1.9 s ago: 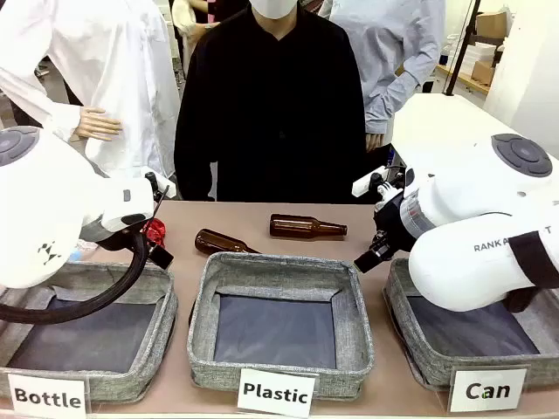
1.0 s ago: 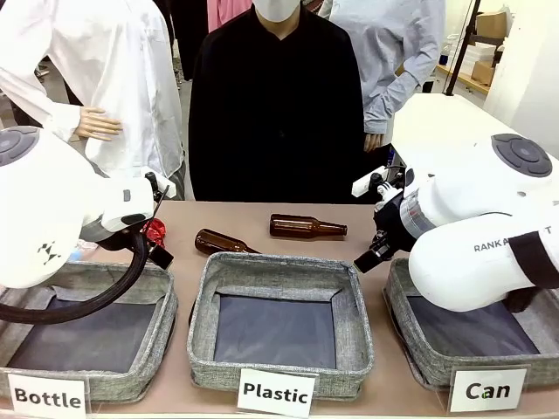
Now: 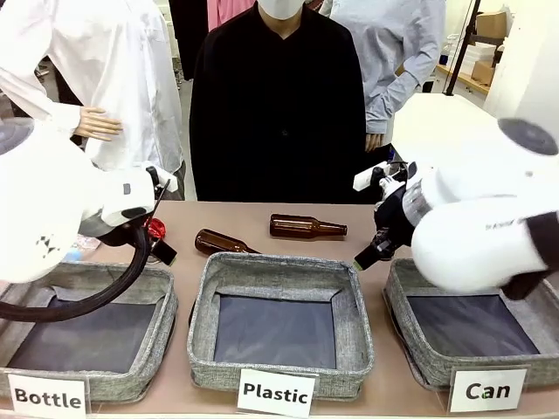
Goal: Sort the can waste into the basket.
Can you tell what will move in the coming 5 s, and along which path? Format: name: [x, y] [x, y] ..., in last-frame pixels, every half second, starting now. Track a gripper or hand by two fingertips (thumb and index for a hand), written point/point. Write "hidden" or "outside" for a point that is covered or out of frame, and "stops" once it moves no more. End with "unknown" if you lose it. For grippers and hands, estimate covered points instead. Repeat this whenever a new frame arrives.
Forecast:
large clear plastic bottle: hidden [441, 229] [441, 229] [441, 229] [441, 229] [442, 229] [443, 230] [446, 183] [336, 234] [281, 320] [279, 324]
hand on the right: outside outside outside outside outside outside [411, 217]/[452, 219] [413, 180]/[454, 169] [337, 208]/[356, 212] [287, 276]/[286, 297] [248, 145]/[245, 148]
robot's left gripper: [171, 263]/[140, 243] [122, 206]/[103, 201] outside outside outside stops
robot's right gripper: [387, 245]/[358, 264] [446, 218]/[422, 219] outside outside outside outside/[557, 215] outside/[557, 215] outside outside [506, 219]/[504, 210] [516, 206]/[510, 207]

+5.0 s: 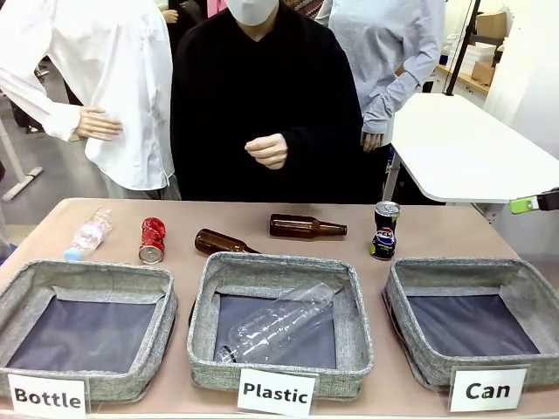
brown glass bottle: [305, 227] [305, 227] [305, 227] [305, 227] [304, 226] [301, 223] [264, 224] [175, 231] [107, 275] [99, 314] [117, 324]
black Pepsi can: [384, 230] [384, 230] [384, 230] [384, 230] [384, 230] [384, 230] [385, 230] [388, 228] [401, 222] [432, 199] [484, 221]
hand on the left: outside outside outside outside [259, 180]/[258, 188] [277, 200]/[281, 209] [257, 215]/[256, 221] [180, 221]/[158, 223] [122, 260]/[92, 261] [113, 288]/[87, 305] [161, 197]/[149, 209]
robot's right gripper: [516, 206]/[510, 207] [462, 208]/[454, 220] [425, 222]/[418, 234] [422, 223]/[415, 236] [406, 221]/[401, 236] [391, 227]/[387, 243] [377, 222]/[374, 237] [373, 222]/[372, 231] [375, 224]/[375, 226] [402, 202]/[402, 202] [448, 218]/[448, 218]

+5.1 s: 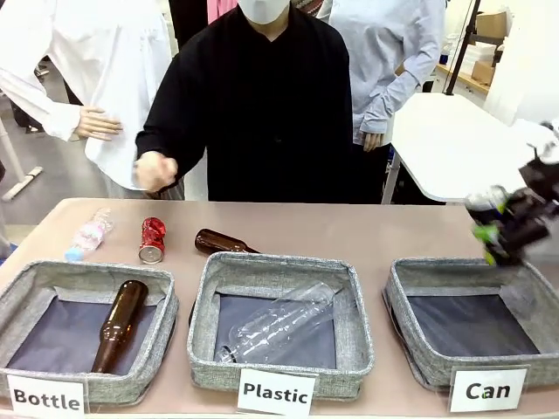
brown glass bottle: [228, 247] [228, 247] [228, 247] [228, 247] [228, 247] [226, 239] [200, 228] [104, 260] [76, 323] [82, 323] [83, 323]
black Pepsi can: [495, 227] [515, 276] [500, 281] [497, 283] [483, 302] [464, 326] stops
hand on the left: [173, 173]/[164, 183] [229, 182]/[230, 187] [219, 187]/[219, 194] [226, 194]/[224, 201] [234, 216]/[228, 226] [223, 226]/[217, 244] [194, 213]/[186, 234] [118, 247]/[83, 260] [107, 284]/[68, 302] [155, 211]/[140, 220] [222, 180]/[220, 188]
robot's right gripper: [463, 239]/[463, 239] [503, 307]/[503, 307] [487, 313]/[487, 313] [484, 302]/[495, 312] [478, 286]/[505, 311] [475, 260]/[497, 281] [464, 223]/[464, 210] [441, 207]/[441, 183] [447, 212]/[447, 189] stops

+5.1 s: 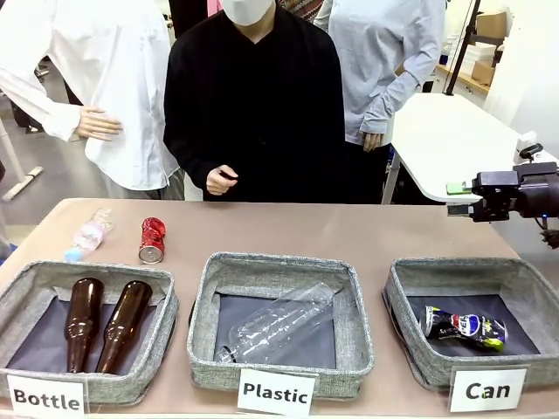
small plastic bottle with blue cap: [90, 235] [90, 235] [90, 235] [90, 235] [90, 236] [93, 230] [186, 192] [256, 173] [274, 175] [250, 285] [257, 304]
hand on the left: [237, 175]/[236, 183] [240, 176]/[241, 184] [245, 177]/[245, 185] [199, 186]/[195, 192] [118, 220]/[99, 221] [106, 238]/[74, 236] [196, 187]/[181, 203] [254, 162]/[252, 185] [256, 165]/[256, 182] [259, 165]/[256, 182] [259, 169]/[258, 183]
hand on the right: outside outside outside outside outside outside [298, 175]/[296, 188] [294, 173]/[292, 187] [287, 168]/[285, 186] [259, 266]/[267, 281] [270, 223]/[273, 235]
robot's left gripper: outside outside outside outside [62, 197]/[36, 216] [78, 207]/[36, 211] outside outside [45, 200]/[3, 209] outside [1, 195]/outside

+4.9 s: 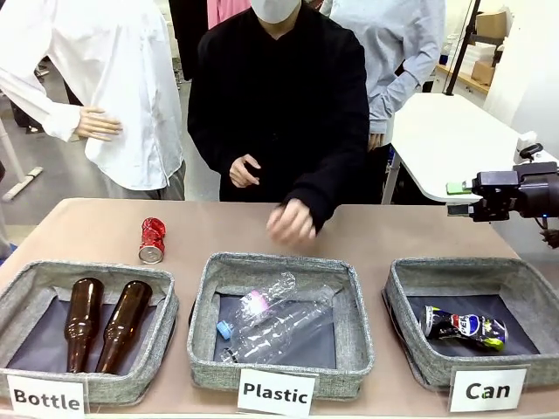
crushed red can: [152, 240] [152, 240] [152, 240] [152, 240] [152, 240] [152, 240] [153, 240] [154, 237] [148, 215] [139, 201] [128, 216]
hand on the left: [259, 168]/[259, 183] [258, 173]/[253, 183] [251, 176]/[246, 185] [250, 175]/[247, 184] [254, 177]/[248, 186] outside outside outside outside outside outside
robot's left gripper: outside [113, 220]/[73, 221] [158, 233]/[121, 226] [154, 231]/[114, 226] [163, 234]/[125, 234] [171, 248]/[135, 251] [160, 247]/[155, 248] [164, 245]/[150, 246] [153, 222]/[153, 222] [134, 228]/[134, 228] [94, 253]/[94, 253]

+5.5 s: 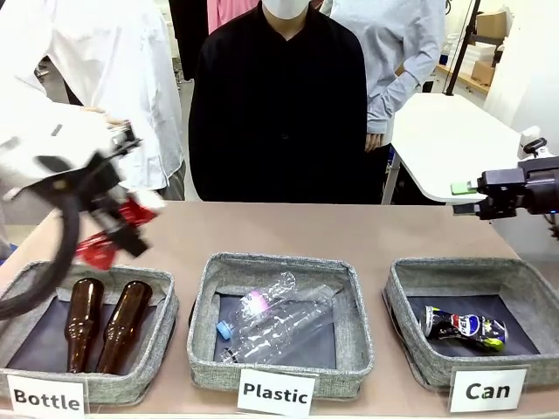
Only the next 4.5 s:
crushed red can: [118, 230] [285, 221] [439, 228] [497, 274] [508, 296] [499, 312] [483, 329] [467, 347] stops
robot's left gripper: [143, 245]/[143, 245] [334, 204]/[334, 204] [463, 250]/[463, 250] [528, 304]/[525, 299] [519, 296]/[506, 274] [515, 290]/[491, 249] [418, 261]/[395, 225] [265, 202]/[240, 196] [125, 190]/[108, 218] [110, 189]/[96, 222]
robot's right gripper: [452, 210]/[452, 189] [546, 228]/[540, 214] outside outside outside outside outside [465, 204]/[466, 188] [419, 202]/[418, 175] [423, 200]/[421, 171]

